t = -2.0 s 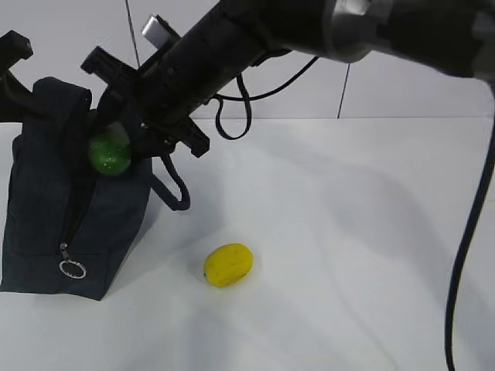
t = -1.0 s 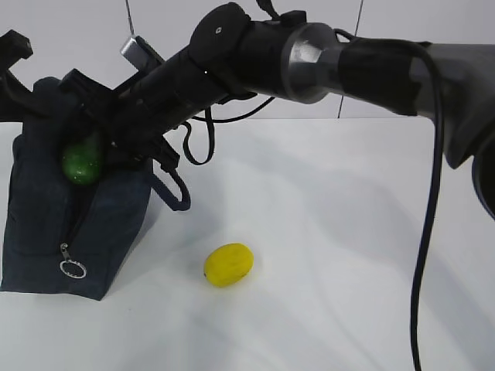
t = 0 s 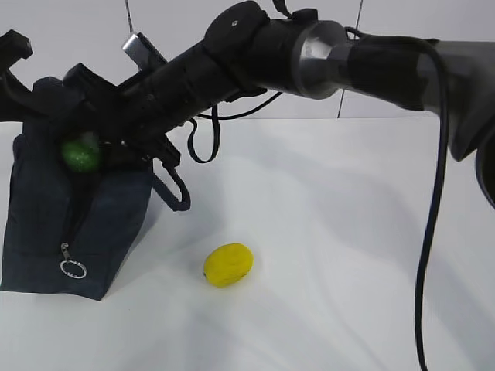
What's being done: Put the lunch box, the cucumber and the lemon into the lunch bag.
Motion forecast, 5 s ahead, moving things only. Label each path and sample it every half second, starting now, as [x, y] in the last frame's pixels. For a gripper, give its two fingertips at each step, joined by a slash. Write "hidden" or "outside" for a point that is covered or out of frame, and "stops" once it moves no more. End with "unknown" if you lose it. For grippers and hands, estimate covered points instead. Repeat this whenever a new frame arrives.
green cucumber: [83, 153] [84, 163] hidden hidden hidden hidden hidden hidden hidden hidden hidden
robot's right gripper: [53, 139]/[89, 164] [60, 137]/[104, 157] [109, 74]/[156, 80] [132, 90]/[177, 90] [197, 168]/[237, 157] [216, 255]/[255, 234] [218, 260]/[259, 244] [200, 234]/[244, 243] [220, 232]/[257, 255] [225, 240]/[257, 266] [216, 246]/[247, 275]

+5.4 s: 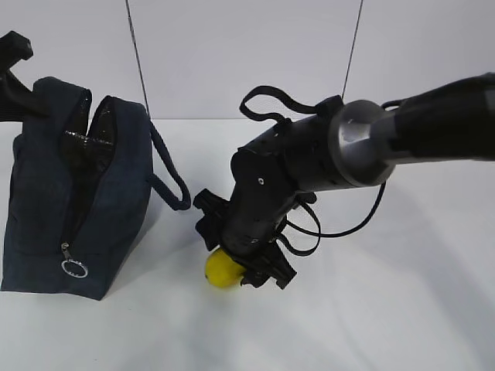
yellow lemon: [227, 266] [225, 267] [224, 231] [190, 134] [176, 113] [134, 121] [99, 130] [91, 140] [91, 154] [84, 183] [82, 184]
robot's right gripper: [213, 250]/[244, 278] [215, 254]/[238, 273] [216, 236]/[246, 247] [166, 114]/[201, 117] [159, 106]/[195, 109] [104, 101]/[140, 104] [76, 119]/[111, 122] [56, 134]/[108, 137] [51, 131]/[108, 134] [42, 136]/[100, 135] [100, 139]/[138, 135]

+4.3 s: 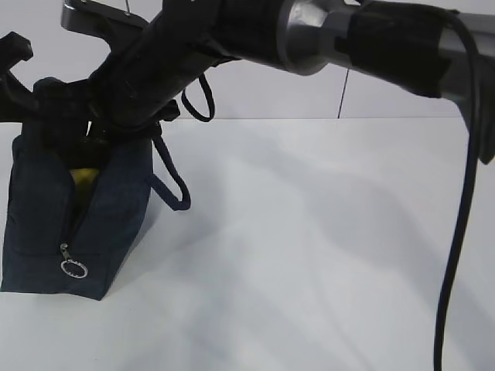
yellow lemon: [84, 183] [83, 184] [81, 184] [81, 184] [82, 182] [118, 170] [177, 155] hidden hidden hidden hidden
navy lunch bag: [77, 192] [77, 192] [76, 193] [76, 193] [75, 194] [113, 185] [179, 169] [215, 164] [222, 173] [218, 185] [216, 190]
robot's left gripper: [47, 111]/[47, 111] [48, 112]/[48, 112] [49, 114]/[49, 114] [49, 114]/[49, 114] [49, 115]/[49, 115] [78, 114]/[79, 114] [141, 107]/[141, 107] [179, 102]/[179, 102] [200, 105]/[200, 105] [203, 109]/[203, 109] [202, 116]/[209, 111]
robot's right gripper: [47, 141]/[104, 140] [64, 133]/[113, 128] [135, 114]/[168, 117] [126, 124]/[154, 135] [124, 138]/[129, 141] [136, 132]/[136, 132] [215, 86]/[216, 86] [234, 115]/[234, 115] [243, 107]/[244, 108] [250, 130]/[250, 130] [239, 128]/[242, 129]

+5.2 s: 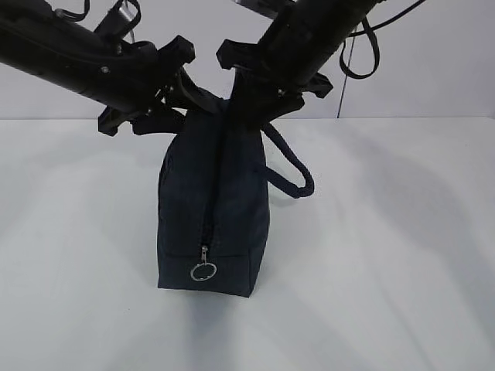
robot's left gripper: [198, 124]/[216, 110] [150, 109]/[170, 89] [96, 97]/[121, 83] [4, 65]/[31, 56] outside outside outside outside outside outside outside
robot's right gripper: [227, 125]/[244, 128] [223, 103]/[255, 108] [242, 34]/[279, 42] [251, 106]/[291, 104] [333, 187]/[372, 173] [379, 214]/[417, 196] [365, 264]/[401, 244] [361, 264]/[396, 246] [336, 270]/[371, 253] [247, 308]/[284, 286] [187, 323]/[227, 300]

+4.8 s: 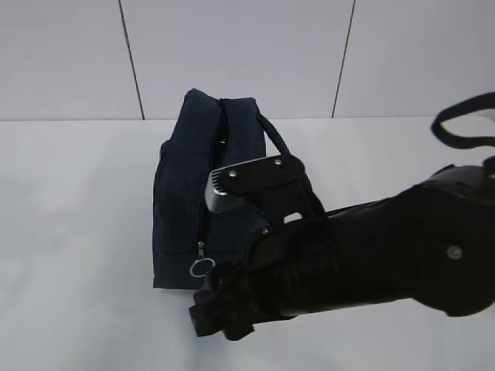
robot's right gripper: [203, 308]/[241, 285] [184, 321]/[224, 299] [152, 327]/[194, 299] [115, 350]/[163, 318] [154, 358]/[197, 330] [202, 310]/[243, 288] [195, 293]/[236, 272] [197, 307]/[234, 278] [194, 305]/[227, 271] [191, 297]/[225, 267] [188, 267]/[223, 243]

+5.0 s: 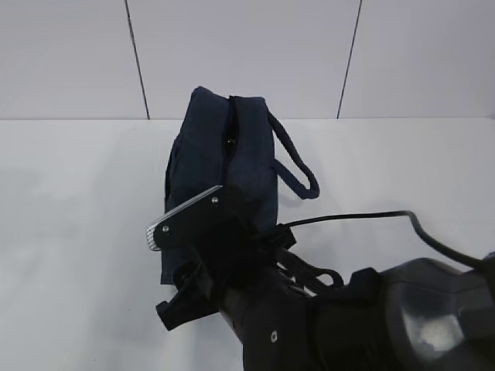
robot's right gripper: [188, 267]/[223, 243] [194, 279]/[230, 259] [195, 280]/[233, 265] [190, 277]/[228, 270] [199, 277]/[220, 274] [203, 287]/[206, 286] [196, 294]/[197, 294] [183, 302]/[214, 287] [177, 281]/[213, 269] [199, 277]/[200, 277] [199, 279]/[200, 279]

